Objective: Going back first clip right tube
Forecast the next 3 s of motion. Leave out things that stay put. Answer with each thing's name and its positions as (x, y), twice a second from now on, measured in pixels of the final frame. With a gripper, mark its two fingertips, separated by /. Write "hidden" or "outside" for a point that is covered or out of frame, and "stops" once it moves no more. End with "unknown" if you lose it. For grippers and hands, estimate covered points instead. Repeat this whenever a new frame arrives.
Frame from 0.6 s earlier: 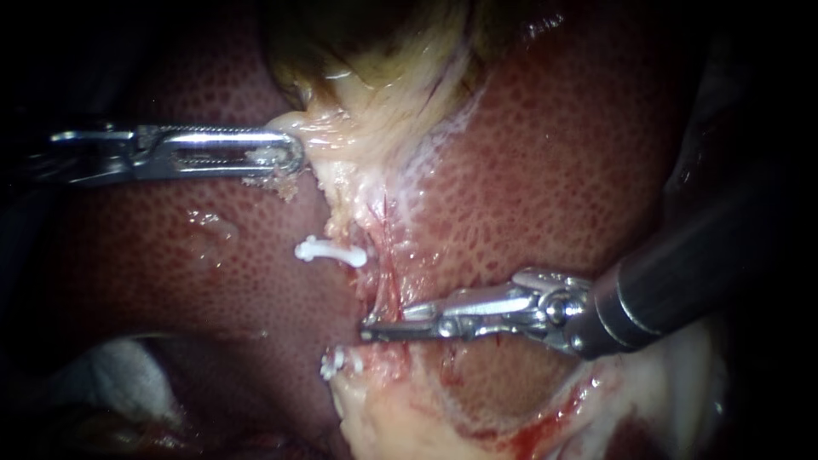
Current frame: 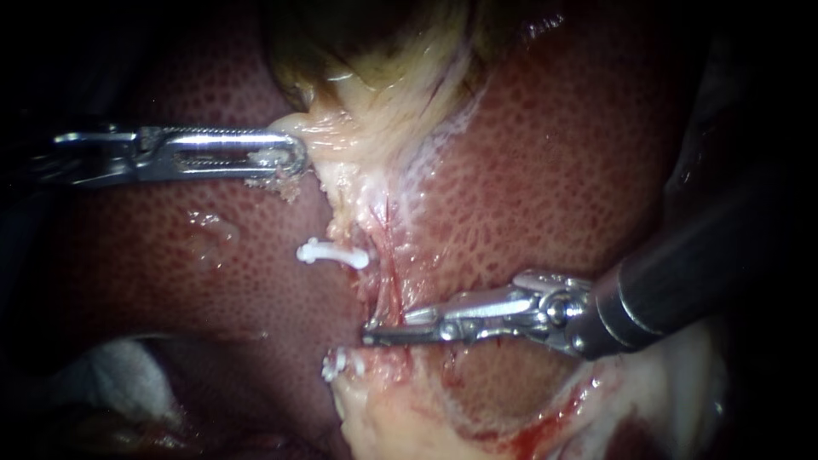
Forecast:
white surgical clip: (334, 253) (335, 252) (336, 252) (338, 253) (343, 255) (359, 260) (375, 264)
left gripper: (305, 149)/(304, 161) (305, 149)/(304, 161) (305, 149)/(304, 161) (307, 152)/(305, 164) (313, 158)/(312, 169) (339, 172)/(337, 184) (365, 187)/(363, 200)
right gripper: (372, 325)/(364, 339) (387, 305)/(374, 333) (402, 285)/(383, 328) (445, 262)/(434, 317) (485, 242)/(484, 306) (490, 238)/(490, 304) (494, 234)/(495, 301)

